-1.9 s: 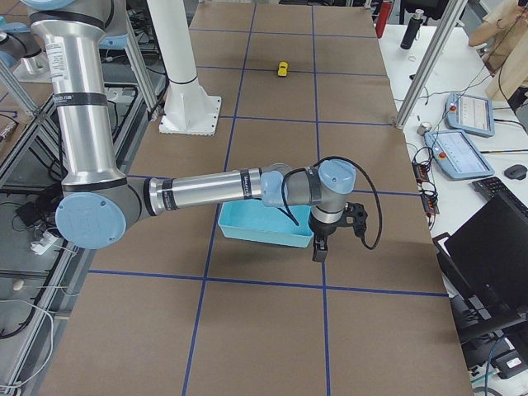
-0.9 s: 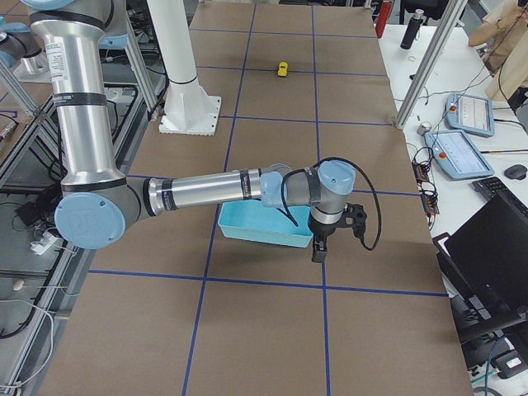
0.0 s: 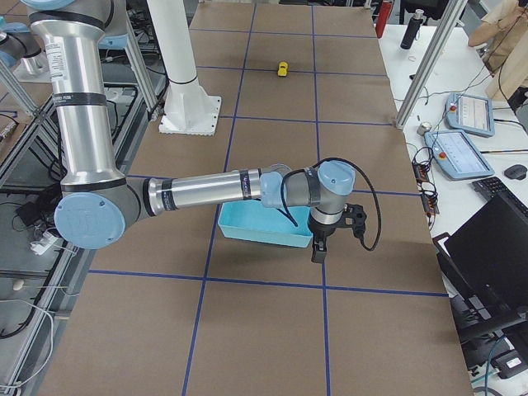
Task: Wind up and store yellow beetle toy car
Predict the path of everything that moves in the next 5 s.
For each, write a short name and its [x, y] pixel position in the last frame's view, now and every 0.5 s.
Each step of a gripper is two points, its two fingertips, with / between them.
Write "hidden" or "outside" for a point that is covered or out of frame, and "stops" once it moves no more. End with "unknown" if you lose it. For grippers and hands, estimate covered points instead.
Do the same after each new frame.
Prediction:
robot's left gripper: outside outside outside outside [304, 3]/[296, 9] [300, 17]/[287, 23] [299, 28]/[283, 31] [296, 39]/[279, 39] [297, 47]/[281, 46] [291, 57]/[275, 56] [289, 63]/[274, 61]

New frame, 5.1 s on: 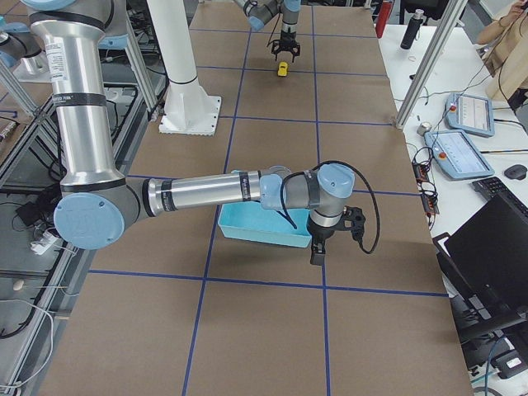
robot's left gripper: [290, 64]/[275, 62] [291, 66]/[276, 65] [289, 69]/[274, 67] [290, 71]/[274, 70] [289, 72]/[274, 70] [289, 72]/[274, 71] [286, 73]/[274, 71] stops

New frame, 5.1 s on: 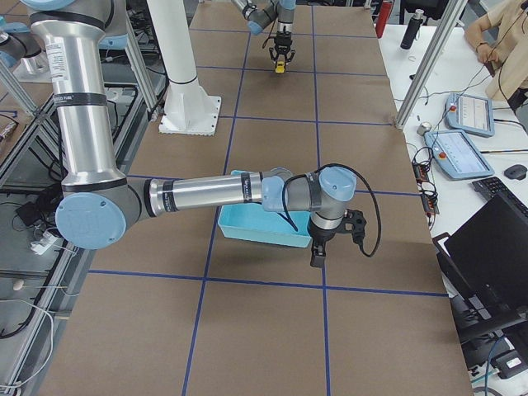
yellow beetle toy car: [280, 66] [279, 66] [278, 65] [277, 65] [278, 62] [279, 59] [280, 56] [280, 53] [281, 49] stops
robot's left gripper: [282, 71]/[275, 70] [281, 71]/[273, 70] [280, 71]/[273, 70] [279, 70]/[271, 69] [280, 66]/[273, 65] [280, 65]/[273, 64] [281, 60]/[274, 59] [281, 57]/[274, 56] [281, 54]/[274, 52] [282, 50]/[275, 48] [280, 46]/[272, 45]
robot's right gripper: [313, 238]/[313, 265] [318, 242]/[319, 269] [318, 245]/[320, 272] stops

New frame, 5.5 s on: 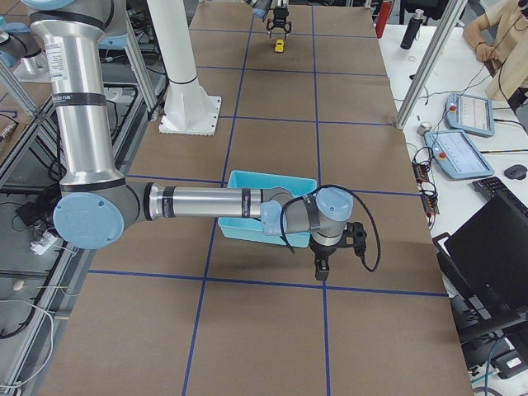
yellow beetle toy car: [280, 46] [274, 85] [268, 123] [264, 156] [262, 172] [262, 172] [262, 172] hidden hidden hidden [262, 172]
robot's left gripper: [282, 42]/[268, 40] [282, 40]/[268, 38] [286, 39]/[272, 38] [290, 39]/[277, 38] [292, 39]/[282, 39] [301, 35]/[294, 37] [308, 23]/[305, 28] [307, 15]/[305, 23] [304, 12]/[303, 20] [300, 7]/[299, 14] [296, 2]/[297, 9]
robot's right gripper: [316, 249]/[318, 276] [317, 249]/[318, 276] [317, 248]/[319, 276] [318, 249]/[320, 276] [318, 249]/[320, 276] [318, 249]/[320, 276] [318, 250]/[320, 277] [319, 249]/[321, 277] [323, 238]/[326, 265] [325, 199]/[334, 222] [322, 165]/[336, 183]

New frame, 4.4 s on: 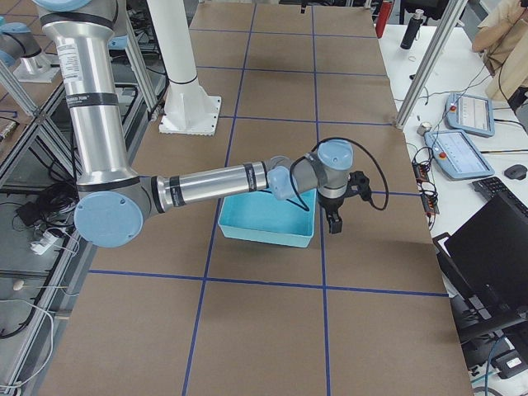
yellow beetle toy car: hidden [262, 172] [262, 172] [262, 172] [262, 172] [262, 172] [262, 172] [263, 169] [263, 160] [264, 151] [264, 153]
robot's left gripper: [300, 7]/[300, 15] [297, 3]/[297, 10] [294, 2]/[295, 8] [293, 1]/[294, 7] [292, 1]/[293, 8] outside/[293, 4] outside stops
robot's right gripper: [324, 204]/[333, 227] [324, 168]/[337, 187] [299, 144]/[314, 158] [272, 130]/[289, 142] [263, 143]/[283, 149] [255, 151]/[275, 155] [252, 163]/[272, 166] [252, 168]/[271, 171] [255, 168]/[265, 170] [256, 154]/[266, 156] [261, 143]/[272, 145]

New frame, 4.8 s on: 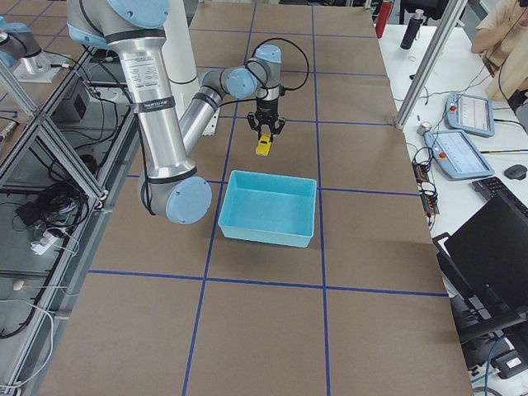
yellow beetle toy car: [264, 145] [263, 172] [262, 198] [262, 217] [265, 219] stops
robot's right gripper: [260, 140]/[271, 142] [257, 167]/[269, 169] [258, 204]/[269, 207] [258, 213]/[269, 216] [261, 213]/[272, 216] [255, 204]/[276, 211] [255, 202]/[277, 215] [249, 239]/[260, 267] [244, 273]/[243, 307] [247, 289]/[245, 323] [262, 281]/[259, 314]

